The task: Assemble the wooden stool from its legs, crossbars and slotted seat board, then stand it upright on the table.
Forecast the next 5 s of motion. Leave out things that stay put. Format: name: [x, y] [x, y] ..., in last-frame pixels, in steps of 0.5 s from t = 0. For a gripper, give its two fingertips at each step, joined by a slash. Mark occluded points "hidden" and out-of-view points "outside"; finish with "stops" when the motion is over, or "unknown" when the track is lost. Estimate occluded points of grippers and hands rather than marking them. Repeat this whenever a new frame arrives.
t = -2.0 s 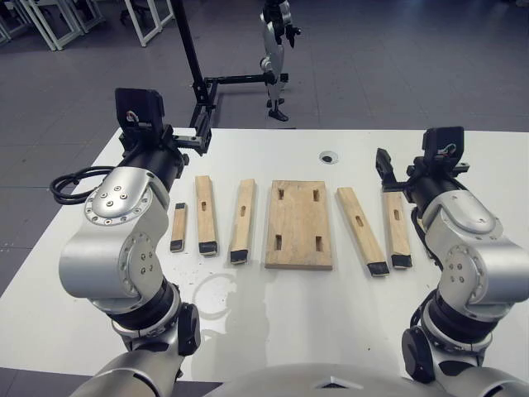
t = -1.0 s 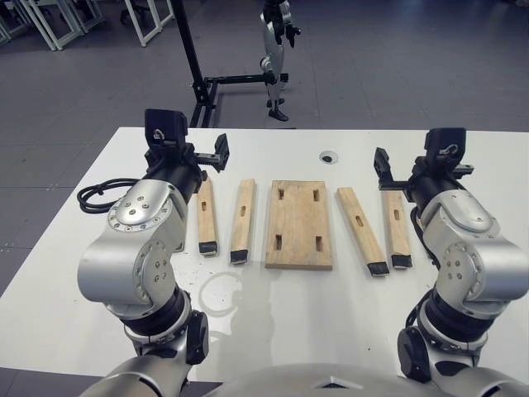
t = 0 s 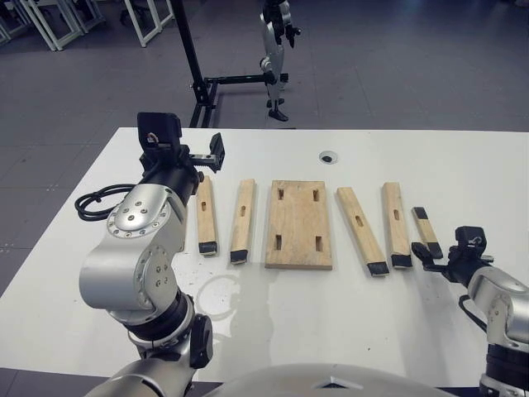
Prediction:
short wooden crossbar with black ends: [427, 232] [434, 214] [440, 196] [349, 67] [285, 91] [275, 111] [270, 121] [241, 143] [212, 165] [193, 188] [188, 187]
left gripper: [154, 132]/[220, 132] [153, 133]/[218, 132] [151, 133]/[217, 132] [238, 74]/[273, 73] [250, 56]/[280, 58] [247, 61]/[274, 64] [244, 73]/[269, 86] [222, 101]/[241, 112] [199, 130]/[213, 139] [186, 159]/[195, 167] [178, 160]/[188, 166]
right gripper: [412, 243]/[467, 245] [424, 227]/[463, 227] [437, 210]/[459, 209] [354, 106]/[377, 97] [296, 127]/[315, 114] [287, 146]/[304, 133] [289, 148]/[309, 135] [301, 141]/[335, 126] [313, 135]/[360, 117] [322, 130]/[378, 111] [322, 129]/[379, 111]

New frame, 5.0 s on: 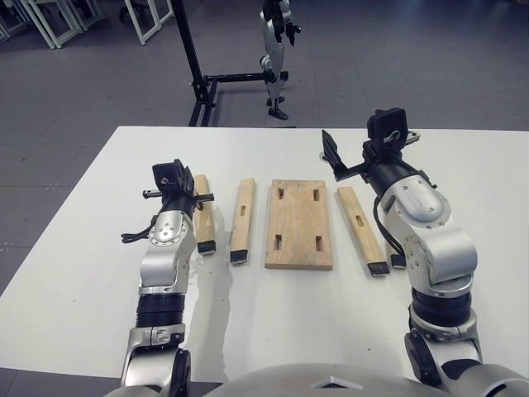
short wooden crossbar with black ends: [188, 187] [183, 192] [180, 197] [181, 188] [182, 191] [188, 189] [187, 193] [191, 193] [202, 195] [209, 194] [208, 194]
slotted wooden leg with black tip: [203, 215] [201, 218] [200, 218] [200, 218] [199, 218] [206, 218] [204, 218] [205, 220] [213, 222] [220, 221] [219, 221]
left gripper: [178, 160]/[188, 166] [169, 167]/[179, 173] [168, 170]/[179, 176] [168, 161]/[179, 168] [168, 165]/[179, 172] [171, 165]/[183, 170] [172, 167]/[184, 173] [181, 170]/[192, 176] [193, 175]/[203, 180] [181, 174]/[220, 174] [150, 98]/[206, 97]

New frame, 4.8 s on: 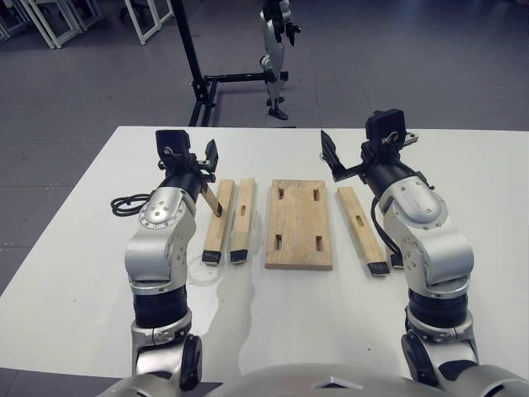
short wooden crossbar with black ends: [208, 194] [208, 194] [208, 193] [211, 193] [214, 194] [215, 194] [195, 160] hidden hidden hidden hidden
slotted wooden leg with black tip: [219, 221] [219, 221] [221, 218] [221, 219] [222, 220] [225, 219] [208, 188] [246, 40] [284, 11] [300, 32] [312, 57]
left gripper: [165, 139]/[214, 139] [128, 36]/[193, 35] [155, 146]/[202, 140] [162, 221]/[211, 220] [172, 276]/[219, 279] [196, 251]/[227, 253] [193, 209]/[214, 208] [228, 39]/[255, 39] [261, 19]/[289, 20] [269, 65]/[294, 68] [273, 116]/[294, 122]
right gripper: [322, 130]/[377, 111] [321, 130]/[377, 112] [322, 127]/[378, 112] [320, 139]/[376, 124] [320, 144]/[375, 129] [322, 120]/[381, 107] [362, 90]/[423, 80] [323, 16]/[363, 15] [303, 0]/[315, 0] [294, 37]/[304, 34] [284, 83]/[299, 77]

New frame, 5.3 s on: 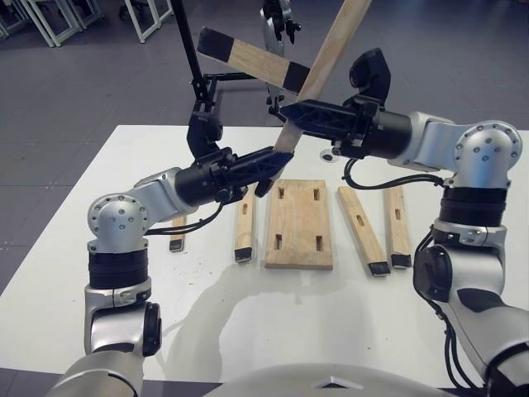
short wooden crossbar with black ends: [257, 63] [289, 45] [321, 27] [326, 51] [312, 102] [298, 154] [297, 159] [289, 172] [299, 178] stops
slotted wooden leg with black tip: [320, 72] [345, 68] [370, 64] [370, 86] [353, 124] [336, 163] [331, 166] [326, 175] [336, 181] [338, 178] [339, 174]
slotted wooden leg with black tip: [246, 219] [246, 219] [246, 219] [243, 219] [238, 219] [234, 219] stops
slotted wooden seat board: [298, 225] [298, 225] [298, 225] [292, 228] [282, 234] [272, 240] [272, 240] [271, 241] [280, 252] [287, 254] [293, 253]
left gripper: [275, 147]/[294, 155] [277, 171]/[290, 191] [279, 195]/[286, 227] [271, 217]/[278, 238] [256, 237]/[268, 233] [241, 257]/[258, 228] [240, 257]/[258, 228] [238, 257]/[256, 227] [250, 268]/[264, 237] [260, 273]/[272, 240] [269, 276]/[279, 242]
right gripper: [279, 111]/[296, 103] [303, 102]/[321, 94] [327, 93]/[347, 85] [331, 113]/[350, 104] [321, 152]/[338, 140] [312, 191]/[326, 177] [310, 191]/[324, 177] [305, 203]/[317, 186] [315, 208]/[326, 193] [316, 213]/[327, 196] [318, 203]/[331, 186]

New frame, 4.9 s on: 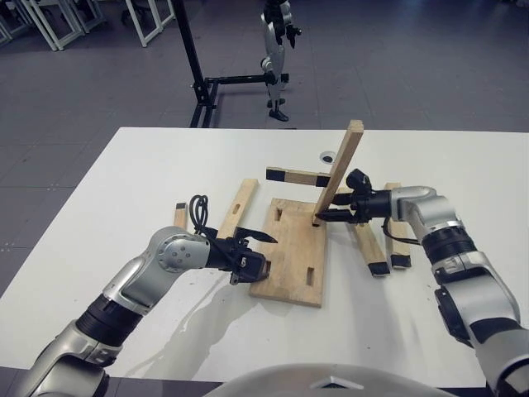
slotted wooden leg with black tip: [397, 225] [397, 225] [397, 225] [397, 225] [397, 225] [397, 225] [397, 225] [394, 227] [402, 225] [365, 48] [273, 50]
slotted wooden seat board: [292, 252] [295, 254] [299, 255] [302, 256] [304, 255] [306, 254] stops
left gripper: [268, 275]/[279, 241] [273, 277]/[282, 243] [277, 279]/[284, 244] [282, 280]/[288, 246] [285, 280]/[291, 245] [288, 280]/[294, 245] [288, 282]/[293, 247] [286, 282]/[289, 247] [319, 243]/[310, 202] [260, 67]/[284, 63] [288, 43]/[288, 42]
right gripper: [315, 216]/[327, 198] [328, 154]/[345, 138] [341, 92]/[363, 78] [349, 52]/[373, 41] [336, 100]/[352, 92] [323, 148]/[331, 143] [412, 165]/[473, 163] [388, 239]/[433, 238] [400, 244]/[422, 243] [356, 41]/[380, 41] [301, 103]/[318, 87]

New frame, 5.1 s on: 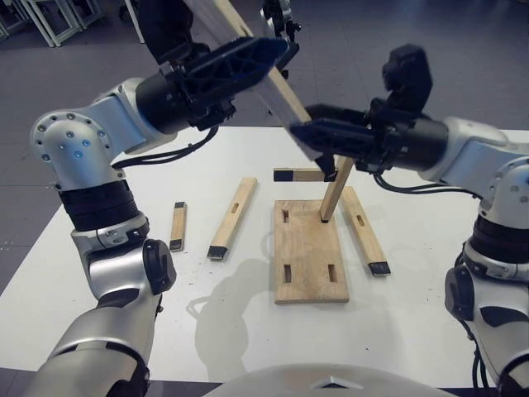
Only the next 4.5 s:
short wooden crossbar with black ends: [306, 175] [306, 175] [306, 175] [306, 175] [305, 175] [304, 175] [303, 175] [304, 180] [304, 187] [304, 194]
slotted wooden leg with black tip: [345, 167] [345, 167] [345, 167] [345, 167] [345, 167] [343, 168] [343, 169] [341, 170] [337, 171] [334, 171]
slotted wooden leg with black tip: [252, 60] [231, 75] [217, 76] [189, 46] [194, 33] [188, 33] [188, 32] [204, 75] [231, 146] [253, 203]
slotted wooden seat board: [309, 252] [309, 252] [309, 252] [309, 252] [310, 252] [306, 252] [303, 252] [310, 255] [323, 260] [333, 264]
left gripper: [298, 46]/[290, 43] [287, 100]/[283, 105] [268, 101]/[273, 111] [245, 64]/[244, 77] [247, 50]/[250, 65] [242, 50]/[245, 65] [241, 50]/[245, 65] [250, 90]/[255, 104] [264, 158]/[272, 170] [276, 212]/[285, 223]
right gripper: [289, 128]/[305, 108] [284, 147]/[298, 127] [314, 161]/[319, 141] [322, 256]/[341, 233] [337, 279]/[350, 252] [342, 259]/[354, 230] [329, 266]/[339, 236] [335, 276]/[342, 245] [353, 273]/[359, 242] [368, 270]/[372, 239]

